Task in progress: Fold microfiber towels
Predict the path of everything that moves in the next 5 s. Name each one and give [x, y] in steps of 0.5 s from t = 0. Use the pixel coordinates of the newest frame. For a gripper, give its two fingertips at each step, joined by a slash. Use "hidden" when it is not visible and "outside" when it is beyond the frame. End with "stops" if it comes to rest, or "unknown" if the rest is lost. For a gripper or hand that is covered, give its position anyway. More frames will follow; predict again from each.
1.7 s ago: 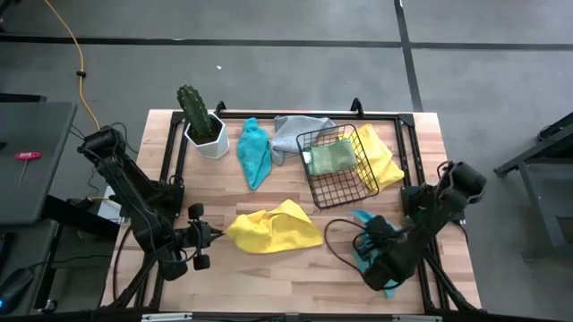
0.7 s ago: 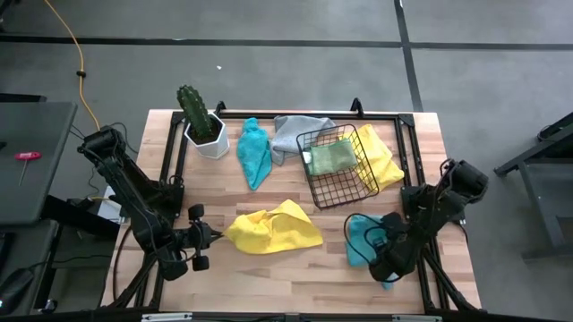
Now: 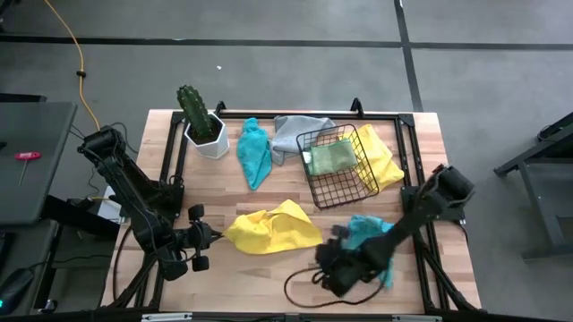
yellow microfiber towel: [273, 230] [273, 230] [273, 230] [273, 230] [273, 230] [273, 230] [273, 230] [272, 230] [269, 231] [251, 218] [255, 199]
robot's left gripper: [223, 235]/[223, 235] [223, 235]/[223, 235] [223, 235]/[223, 235] [223, 235]/[223, 235] [223, 235]/[223, 235] [223, 236]/[223, 236] [222, 237]/[222, 237] [222, 237]/[222, 237] [221, 236]/[221, 236] [202, 187]/[202, 187] [196, 191]/[196, 191]
robot's right gripper: [316, 257]/[317, 248] [320, 242]/[321, 234] [324, 245]/[324, 237] [319, 247]/[319, 239] [318, 249]/[318, 241] [318, 247]/[318, 240] [319, 247]/[319, 242] [319, 246]/[319, 245] [309, 238]/[309, 238] [306, 203]/[306, 203] [310, 210]/[310, 210]

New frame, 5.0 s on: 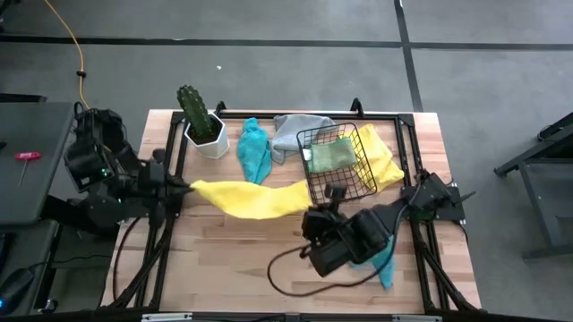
yellow microfiber towel: [255, 199] [255, 258] [258, 277] [251, 262] [251, 255] [252, 249] [251, 252] [251, 256] [251, 259] stops
robot's left gripper: [196, 191]/[196, 191] [187, 262]/[187, 262] [188, 253]/[188, 253] [189, 237]/[189, 237] [199, 210]/[199, 210] [206, 213]/[206, 213] [203, 231]/[203, 231] [197, 249]/[197, 249] [192, 256]/[192, 256] [190, 261]/[190, 261] [191, 274]/[191, 274]
robot's right gripper: [310, 210]/[310, 210] [322, 253]/[322, 253] [329, 255]/[329, 255] [323, 253]/[323, 253] [316, 231]/[316, 231] [312, 224]/[312, 224] [309, 236]/[309, 236] [305, 257]/[305, 257] [305, 271]/[305, 271] [306, 276]/[306, 276] [306, 276]/[306, 276]

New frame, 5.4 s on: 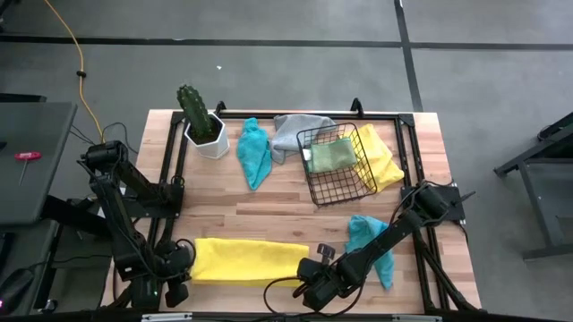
yellow microfiber towel: [250, 262] [250, 262] [250, 262] [250, 262] [254, 256] [259, 247] [260, 242] stops
robot's left gripper: [190, 278]/[190, 279] [191, 273]/[192, 280] [204, 253]/[206, 261] [208, 252]/[208, 253] [209, 249]/[209, 249] [218, 235]/[218, 235] [217, 233]/[217, 233] [223, 242]/[223, 242] stops
robot's right gripper: [306, 276]/[306, 276] [303, 274]/[304, 270] [300, 286]/[304, 272] [287, 274]/[289, 263] [298, 261]/[298, 260] [302, 241]/[302, 241] [305, 240]/[306, 239] [325, 261]/[330, 253] [326, 247]/[329, 238] [319, 262]/[320, 255] [318, 256]/[318, 249]

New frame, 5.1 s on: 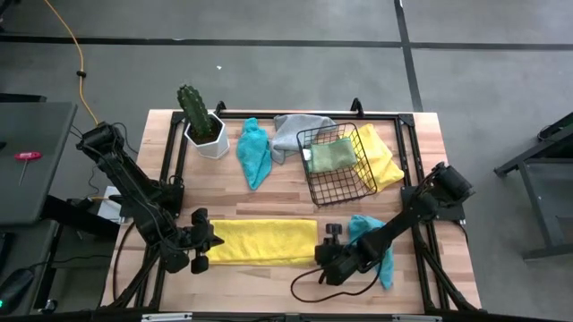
robot's right gripper: [317, 256]/[317, 249] [323, 262]/[323, 254] [315, 260]/[318, 253] [303, 274]/[304, 267] [318, 283]/[320, 276] [323, 263]/[324, 256] [312, 247]/[313, 241] [319, 261]/[319, 255] stops

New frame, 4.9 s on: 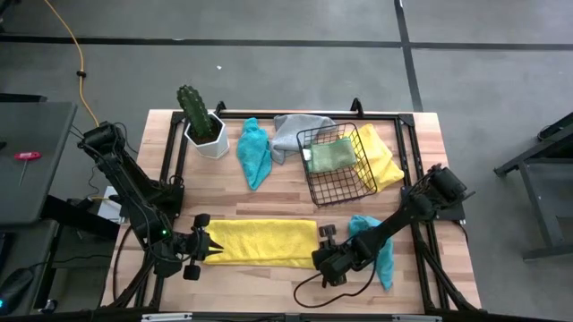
robot's left gripper: [223, 249]/[222, 252] [223, 249]/[222, 252] [221, 250]/[220, 252] [216, 252]/[216, 254] [210, 254]/[208, 260] [214, 251]/[213, 256] [209, 250]/[209, 251] [210, 253]/[210, 253] [206, 253]/[206, 254] [200, 256]/[197, 263] [199, 256]/[196, 264]
robot's right gripper: [318, 258]/[317, 252] [317, 257]/[316, 251] [315, 257]/[315, 256] [306, 266]/[306, 266] [308, 265]/[308, 265] [308, 265]/[308, 265] [310, 269]/[310, 269] stops

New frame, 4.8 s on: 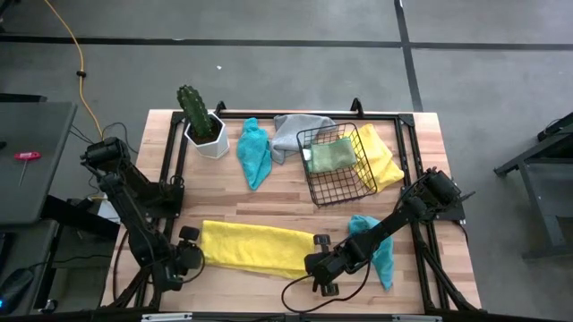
robot's left gripper: [198, 257]/[195, 265] [201, 258]/[197, 265] [202, 256]/[199, 264] [202, 252]/[198, 259] [203, 251]/[199, 259] [202, 252]/[198, 259] [201, 257]/[201, 258] [202, 253]/[202, 253] [198, 246]/[198, 246] [195, 241]/[195, 241] [196, 250]/[196, 250]
robot's right gripper: [312, 270]/[312, 270] [312, 270]/[312, 270] [312, 270]/[312, 270] [312, 270]/[312, 270] [312, 270]/[312, 270] [312, 270]/[312, 270] [312, 270]/[312, 270] [310, 274]/[310, 274] [308, 286]/[308, 286] [299, 295]/[299, 295] [303, 292]/[303, 292]

